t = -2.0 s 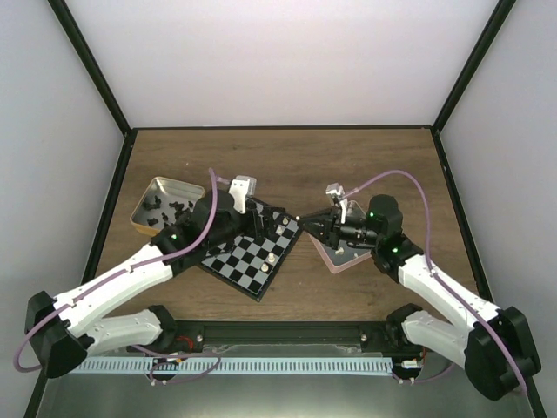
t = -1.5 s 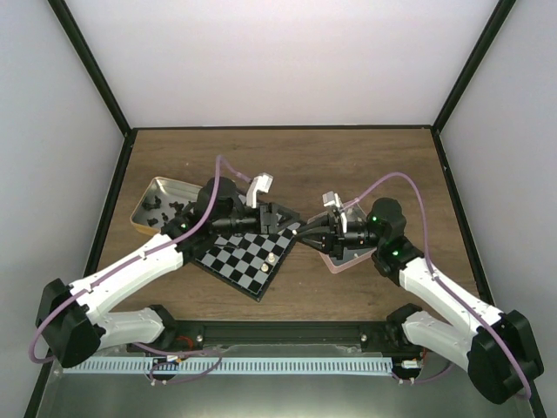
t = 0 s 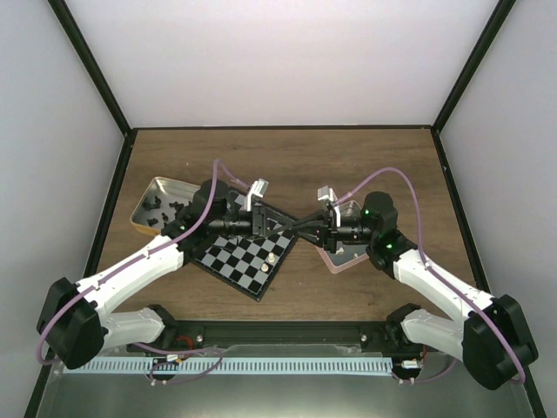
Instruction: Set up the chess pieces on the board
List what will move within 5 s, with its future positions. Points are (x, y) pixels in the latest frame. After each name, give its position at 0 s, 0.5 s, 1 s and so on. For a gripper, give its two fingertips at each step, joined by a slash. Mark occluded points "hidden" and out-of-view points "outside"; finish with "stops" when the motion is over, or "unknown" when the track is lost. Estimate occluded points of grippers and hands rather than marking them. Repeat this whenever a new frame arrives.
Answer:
left gripper: (293, 223)/(291, 228) (272, 235)/(269, 242) (251, 246)/(248, 256) (261, 241)/(258, 249) (271, 236)/(268, 241) (274, 234)/(269, 240) (273, 225)/(267, 239) (270, 215)/(264, 237) (268, 216)/(262, 239) stops
right gripper: (292, 225)/(292, 230) (295, 218)/(301, 229) (298, 211)/(310, 229) (298, 212)/(310, 230) (298, 213)/(310, 231) (298, 213)/(310, 231) (307, 213)/(316, 230) (318, 214)/(323, 230) (323, 221)/(327, 235) (326, 226)/(331, 238) (322, 224)/(328, 235)

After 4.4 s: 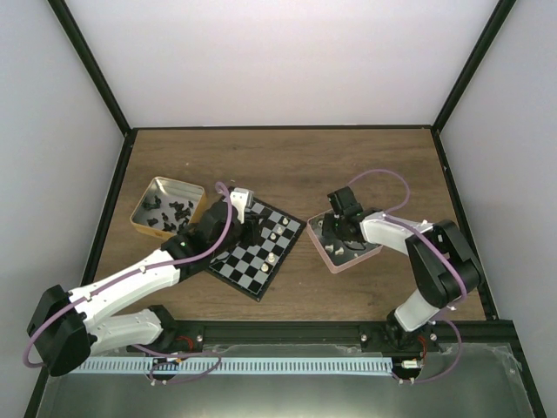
white chess piece: (329, 248) (328, 245) (326, 242) (324, 238) (323, 237) (319, 232) (306, 215) hidden hidden hidden (267, 239)
left gripper: (265, 217)/(259, 241) (265, 217)/(259, 241) (265, 217)/(259, 241) (265, 217)/(259, 241) (265, 217)/(259, 241) (269, 218)/(263, 241) (279, 220)/(272, 239) (289, 221)/(285, 232) (295, 226)/(293, 232) (291, 229)/(289, 233) (269, 233)/(267, 238)
right gripper: (326, 226)/(332, 239) (322, 224)/(329, 235) (318, 222)/(326, 232) (318, 223)/(325, 231) (321, 228)/(327, 233) (318, 226)/(321, 230) (308, 215)/(306, 219) (299, 220)/(298, 225) (295, 229)/(294, 234) (296, 227)/(294, 235) (302, 216)/(296, 232)

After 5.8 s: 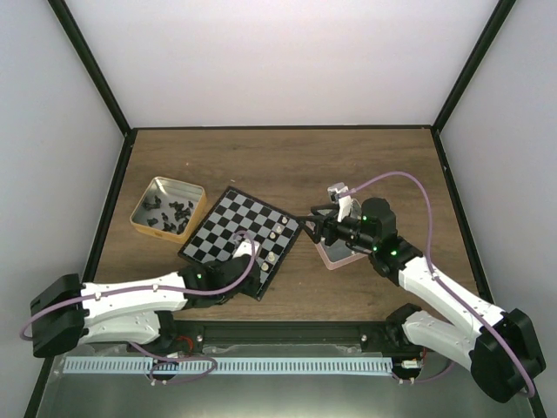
white chess piece: hidden hidden hidden hidden hidden hidden hidden (318, 222) (314, 219) (302, 215) (279, 227)
left gripper: (259, 275)/(255, 280) (260, 275)/(256, 280) (262, 274)/(258, 279) (264, 273)/(259, 279) (267, 264)/(258, 280) (262, 248)/(254, 271) (259, 244)/(252, 268) (259, 244)/(252, 268) (261, 242)/(253, 267) (264, 232)/(258, 254) (269, 221)/(263, 237)
right gripper: (311, 209)/(298, 219) (311, 209)/(298, 219) (312, 209)/(298, 219) (311, 210)/(301, 221) (307, 216)/(315, 234) (323, 227)/(326, 242) (326, 232)/(328, 246) (323, 227)/(324, 235) (323, 221)/(322, 227) (304, 215)/(302, 220) (279, 228)/(278, 232)

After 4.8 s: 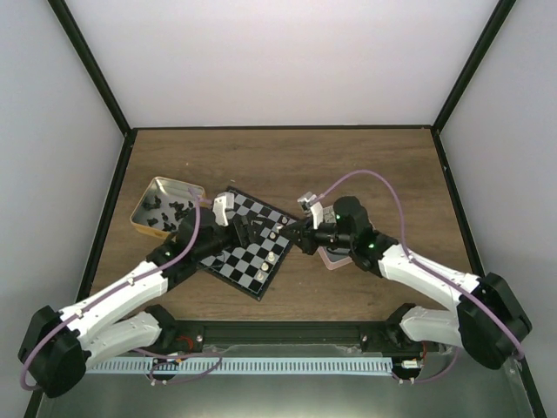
white chess piece: (279, 227) hidden hidden (268, 226) (266, 219) hidden hidden (252, 209) hidden hidden hidden
left gripper: (268, 219)/(262, 238) (270, 223)/(265, 235) (270, 226)/(267, 232) (269, 223)/(267, 228) (266, 214)/(264, 219) (263, 207)/(261, 213) (258, 204)/(255, 212) (243, 201)/(241, 214) (203, 197)/(212, 213) (165, 193)/(182, 214) (159, 193)/(174, 218)
right gripper: (282, 227)/(280, 232) (274, 228)/(273, 233) (269, 229)/(268, 235) (274, 221)/(270, 230) (274, 214)/(269, 223) (267, 211)/(263, 218) (262, 207)/(259, 213) (256, 209)/(255, 213) (259, 221)/(261, 225) (261, 234)/(267, 237) (262, 241)/(267, 243)

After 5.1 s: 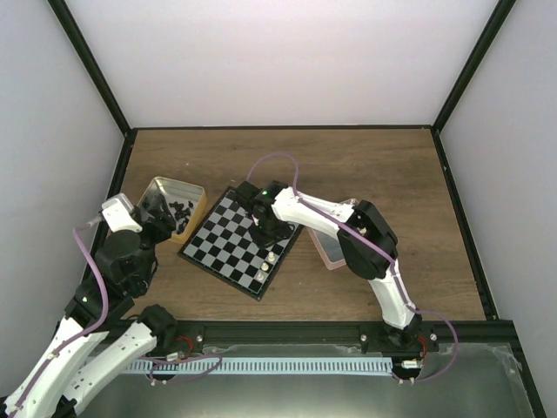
left gripper: (159, 193)/(174, 218) (159, 193)/(174, 218) (159, 193)/(174, 218) (159, 193)/(174, 218) (159, 193)/(174, 218) (162, 194)/(177, 217) (166, 194)/(181, 216) (172, 192)/(186, 214) stops
right gripper: (263, 242)/(268, 244) (263, 242)/(268, 244) (262, 242)/(269, 244) (260, 241)/(270, 244) (260, 241)/(270, 243) (260, 230)/(270, 233) (283, 220)/(293, 224) (326, 220)/(336, 224) (331, 224)/(340, 229) (334, 229)/(344, 235) (336, 234)/(346, 240)

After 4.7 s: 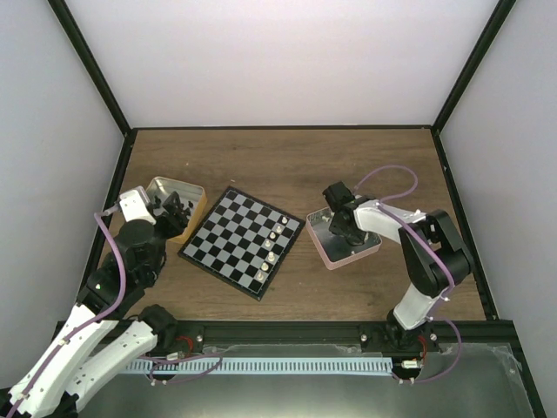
white pawn: hidden hidden hidden hidden hidden (296, 205) (279, 218) (276, 224) (275, 226) (265, 227) (252, 226)
left gripper: (175, 192)/(186, 215) (175, 192)/(186, 215) (175, 192)/(186, 215) (177, 192)/(188, 215) (199, 194)/(203, 215) (252, 202)/(247, 221) (270, 208)/(265, 219) (277, 216)/(273, 225) (278, 221)/(275, 226) (267, 222)/(264, 228) (252, 223)/(250, 228)
right gripper: (335, 231)/(346, 237) (335, 234)/(345, 240) (331, 232)/(339, 237) (327, 230)/(333, 234) (320, 222)/(323, 226) (296, 205)/(295, 210) (282, 217)/(280, 222) (279, 223)/(278, 227) (280, 220)/(276, 229) (289, 209)/(279, 221) (298, 199)/(285, 210)

